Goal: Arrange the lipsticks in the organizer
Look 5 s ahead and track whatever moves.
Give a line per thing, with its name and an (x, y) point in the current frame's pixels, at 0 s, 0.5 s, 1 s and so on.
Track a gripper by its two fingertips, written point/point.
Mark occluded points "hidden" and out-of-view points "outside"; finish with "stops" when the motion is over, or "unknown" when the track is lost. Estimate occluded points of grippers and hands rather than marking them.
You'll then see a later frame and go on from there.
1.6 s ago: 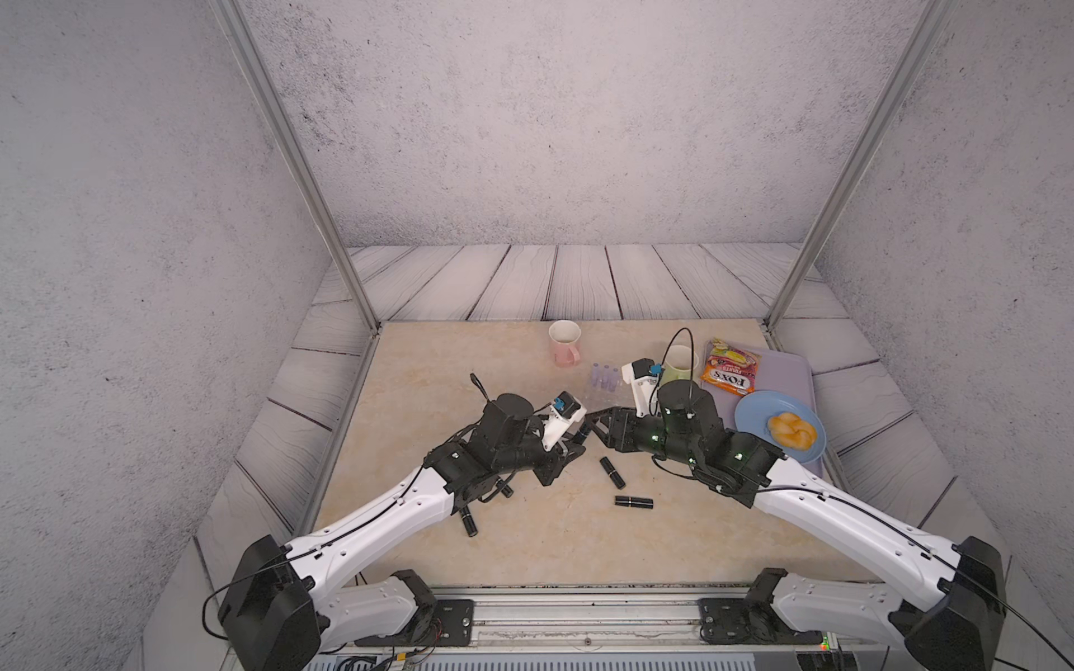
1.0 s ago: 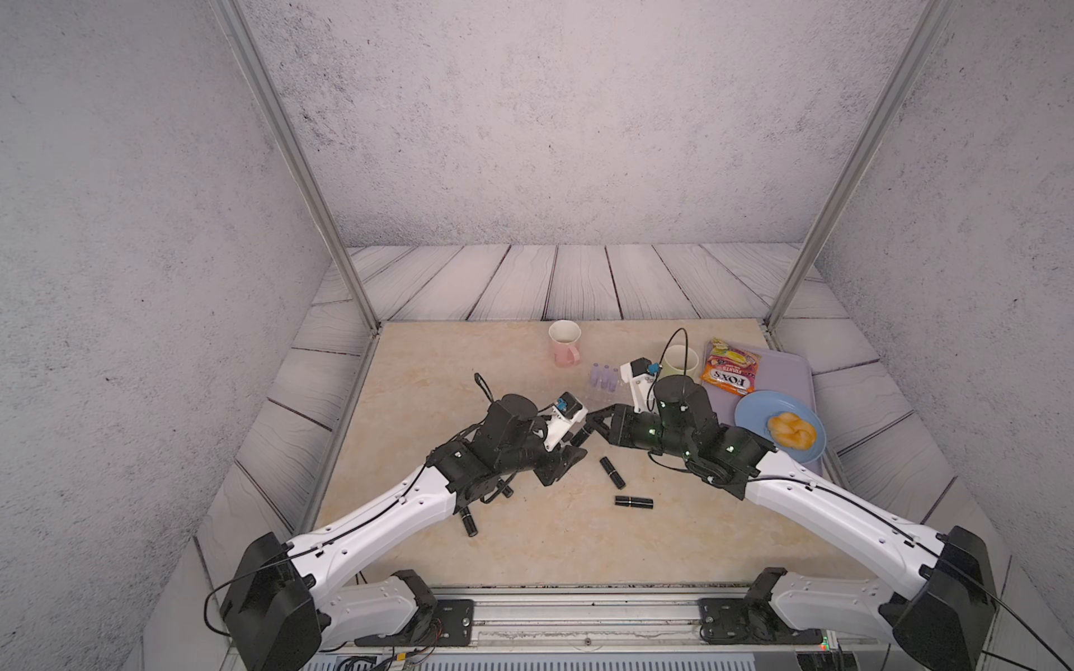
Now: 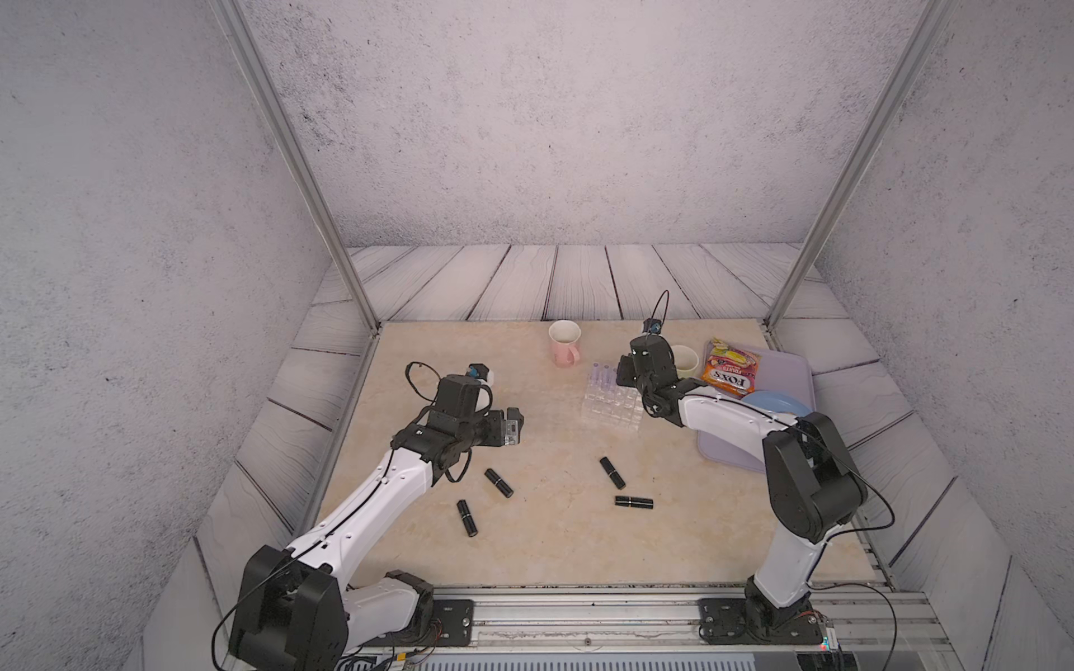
black lipstick: (498, 483) (498, 483) (498, 483) (498, 483) (498, 483) (498, 483) (498, 483) (506, 480) (554, 448) (592, 422) (598, 421)
robot's left gripper: (481, 419)/(522, 420) (481, 420)/(521, 420) (482, 420)/(522, 420) (480, 421)/(520, 420) (392, 421)/(437, 404) (362, 437)/(409, 413) (368, 437)/(412, 413) (379, 437)/(419, 415) (431, 429)/(465, 413) (525, 431)/(550, 430) (588, 450)/(604, 453)
robot's right gripper: (628, 359)/(635, 360) (627, 360)/(634, 361) (628, 370)/(635, 371) (620, 371)/(640, 373) (536, 399)/(559, 391) (490, 479)/(508, 466) (487, 482)/(502, 471) (497, 477)/(502, 472) (537, 443)/(544, 440) (597, 412)/(603, 413) (597, 411)/(601, 413)

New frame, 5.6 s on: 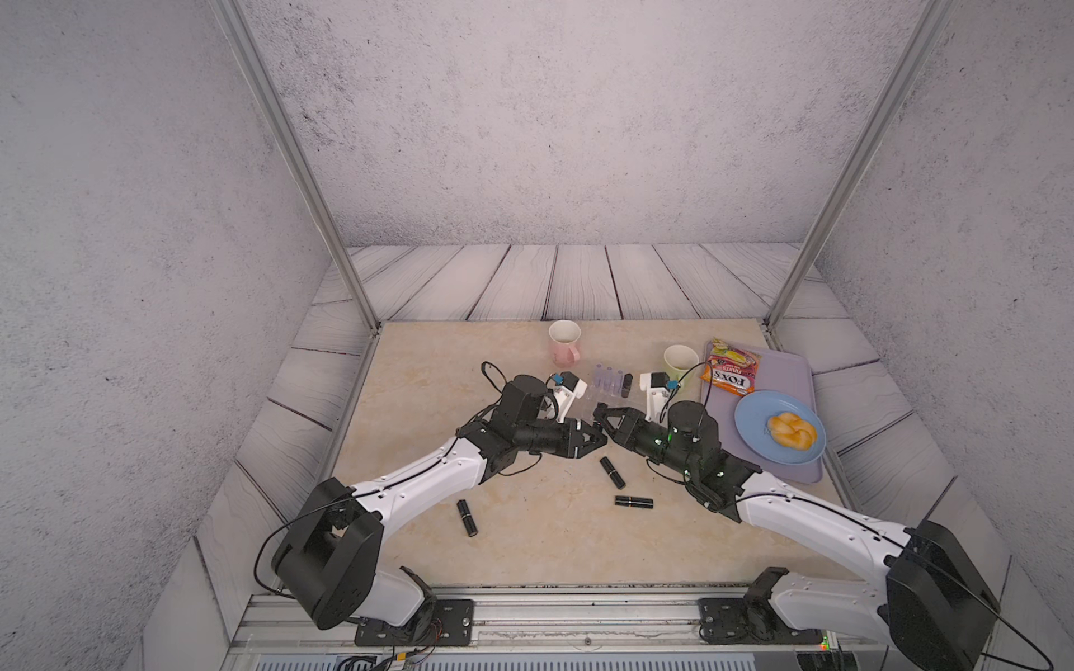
black lipstick: (597, 424) (592, 423) (594, 433) (591, 434) (594, 428) (628, 403) hidden hidden hidden hidden (636, 388)
robot's left gripper: (600, 439)/(607, 440) (589, 440)/(595, 444) (584, 448)/(590, 456) (578, 446)/(585, 454) (577, 445)/(584, 453) (521, 403)/(560, 418) (491, 416)/(532, 420) (485, 416)/(527, 419) (483, 416)/(525, 419) (445, 417)/(490, 411) (362, 421)/(409, 398)
robot's right gripper: (594, 413)/(598, 416) (604, 405)/(616, 416) (591, 415)/(601, 421) (590, 423)/(599, 428) (585, 424)/(589, 428) (630, 392)/(635, 395) (653, 374)/(659, 375) (640, 371)/(647, 372) (636, 375)/(648, 378) (616, 368)/(637, 372) (488, 485)/(511, 471)

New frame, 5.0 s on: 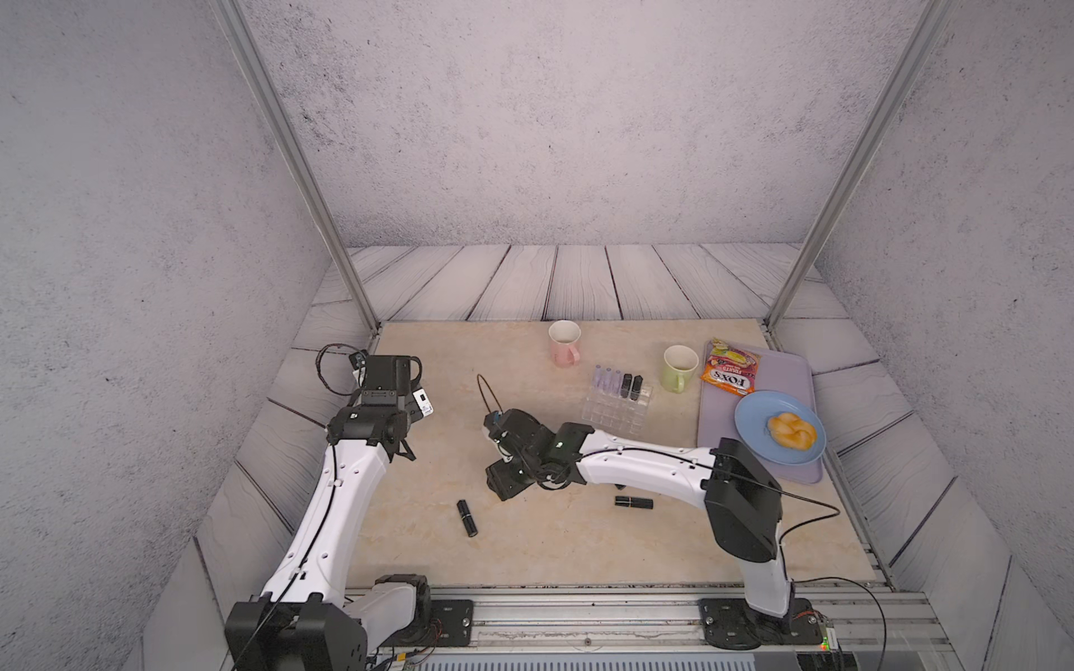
black lipstick: (467, 518) hidden (468, 522) (494, 500) (547, 456) (574, 432) (573, 422) (560, 424) (552, 426) (550, 430) (558, 415)
robot's left gripper: (362, 421)/(409, 398) (352, 418)/(400, 393) (354, 421)/(401, 395) (356, 421)/(402, 396) (428, 412)/(465, 396) (518, 452)/(540, 447) (568, 447)/(581, 446) (569, 437)/(575, 438) (549, 438)/(556, 443) (547, 444)/(553, 450) (534, 437)/(553, 453)
robot's right gripper: (488, 485)/(511, 471) (456, 534)/(475, 513) (452, 525)/(467, 508) (467, 500)/(473, 495) (543, 431)/(550, 428) (586, 402)/(592, 402) (568, 398)/(572, 400) (560, 403)/(563, 405) (564, 394)/(576, 403) (548, 423)/(555, 428) (549, 421)/(553, 425)

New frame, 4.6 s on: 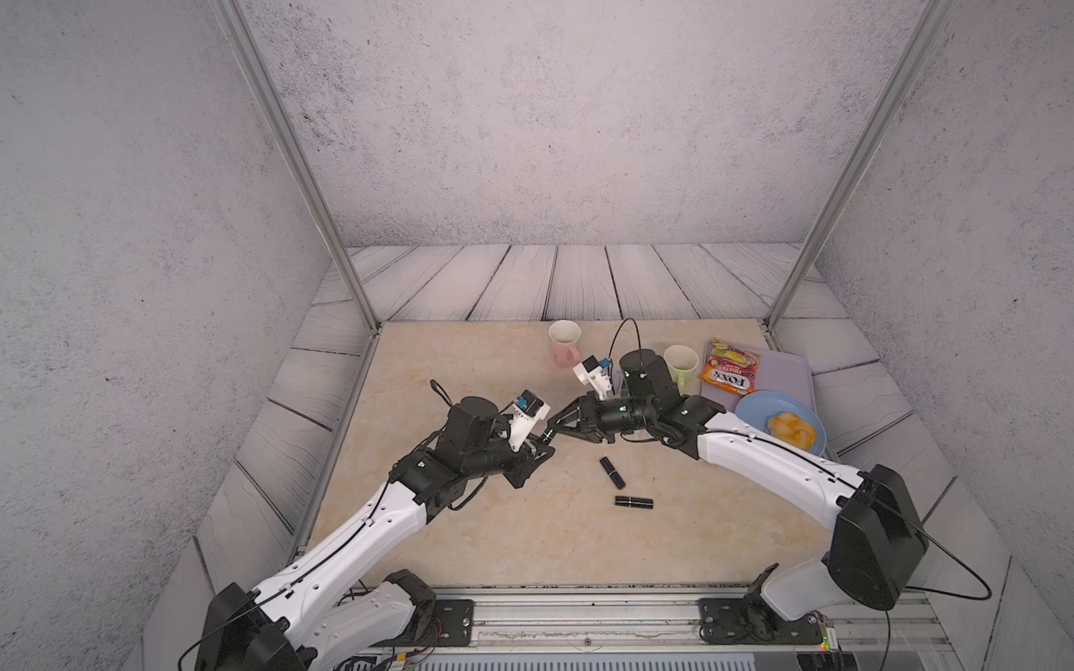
black lipstick: (550, 431) (560, 412) hidden hidden hidden hidden hidden hidden hidden (646, 389) (646, 389)
robot's left gripper: (546, 444)/(553, 451) (526, 432)/(554, 453) (476, 424)/(515, 425) (474, 433)/(513, 433) (474, 434)/(513, 433) (474, 434)/(513, 434) (463, 433)/(505, 431) (467, 440)/(506, 431) (474, 453)/(510, 443) (473, 455)/(511, 445) (483, 438)/(515, 427)
robot's right gripper: (549, 424)/(554, 427) (555, 411)/(559, 415) (655, 367)/(663, 370) (651, 377)/(660, 379) (646, 375)/(654, 376) (644, 381)/(652, 383) (639, 370)/(660, 374) (599, 453)/(619, 449) (599, 475)/(616, 470) (606, 477)/(616, 474) (583, 452)/(589, 448)

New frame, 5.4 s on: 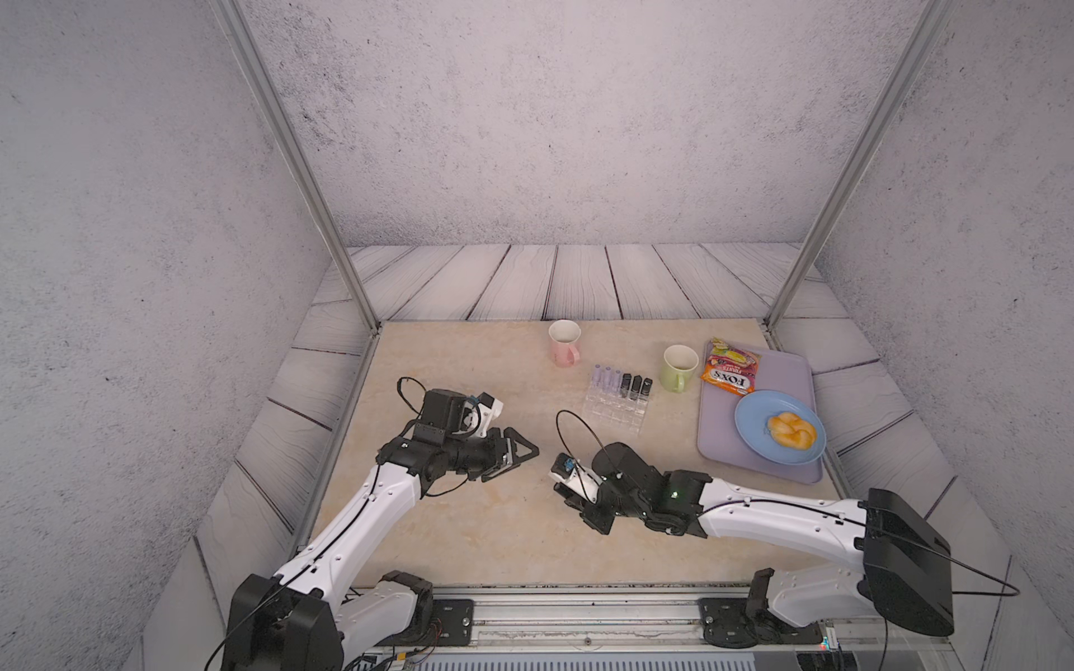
black lipstick: (564, 492) (548, 482) (547, 481) (550, 497) (548, 492) (550, 492) (550, 492) (550, 470) (550, 443) (550, 416) (554, 412)
robot's left gripper: (521, 463)/(538, 452) (545, 479)/(559, 474) (540, 476)/(555, 473) (540, 478)/(556, 478) (537, 502)/(553, 507) (535, 486)/(549, 491) (540, 492)/(551, 496) (540, 496)/(547, 499) (516, 446)/(523, 445) (538, 423)/(542, 422) (548, 421)/(551, 421)
robot's right gripper: (567, 500)/(571, 492) (556, 497)/(558, 488) (553, 497)/(555, 488) (547, 502)/(549, 492) (544, 496)/(547, 486) (544, 501)/(547, 491) (545, 502)/(547, 492) (543, 498)/(545, 489) (565, 460)/(584, 435) (575, 401)/(587, 416) (557, 397)/(560, 407)

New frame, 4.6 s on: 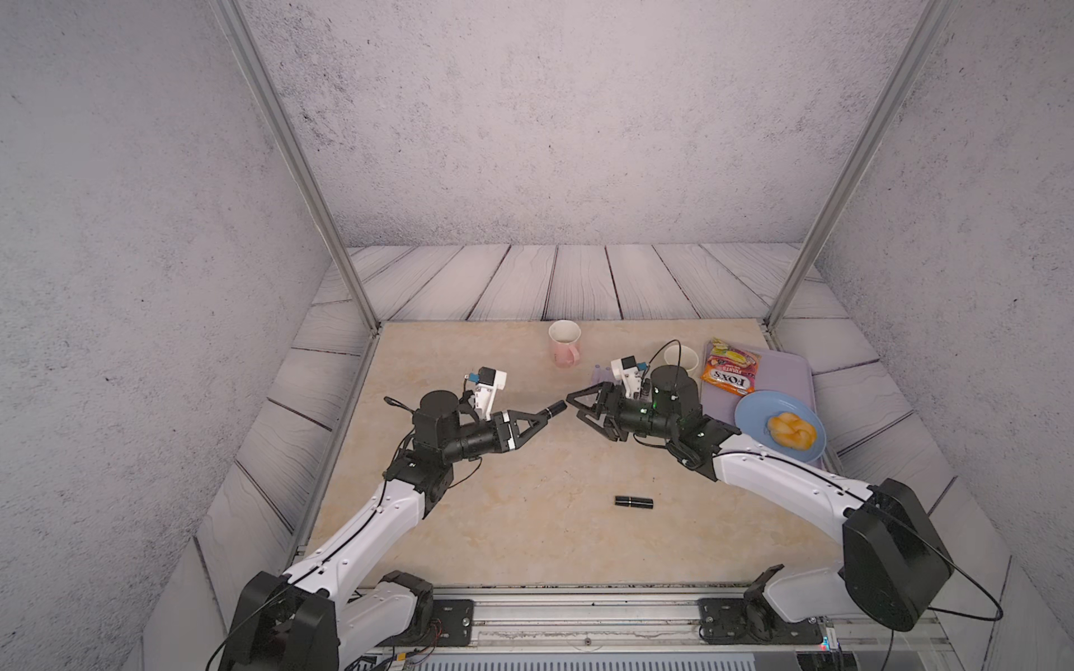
black lipstick: (550, 411) (555, 412) (557, 412) (556, 411) (552, 409) (592, 386) hidden hidden hidden hidden hidden
robot's left gripper: (542, 420)/(546, 419) (548, 421)/(552, 421) (546, 419)/(551, 419) (544, 420)/(556, 420) (530, 422)/(551, 419) (475, 427)/(502, 418) (470, 443)/(499, 434) stops
robot's right gripper: (569, 398)/(578, 413) (557, 397)/(559, 405) (554, 400)/(556, 409) (554, 402)/(556, 408) (558, 397)/(559, 403) (595, 371)/(602, 373) (584, 375)/(592, 373) (582, 371)/(590, 370) (587, 369)/(595, 368) (590, 377)/(597, 376) (591, 370)/(608, 368)

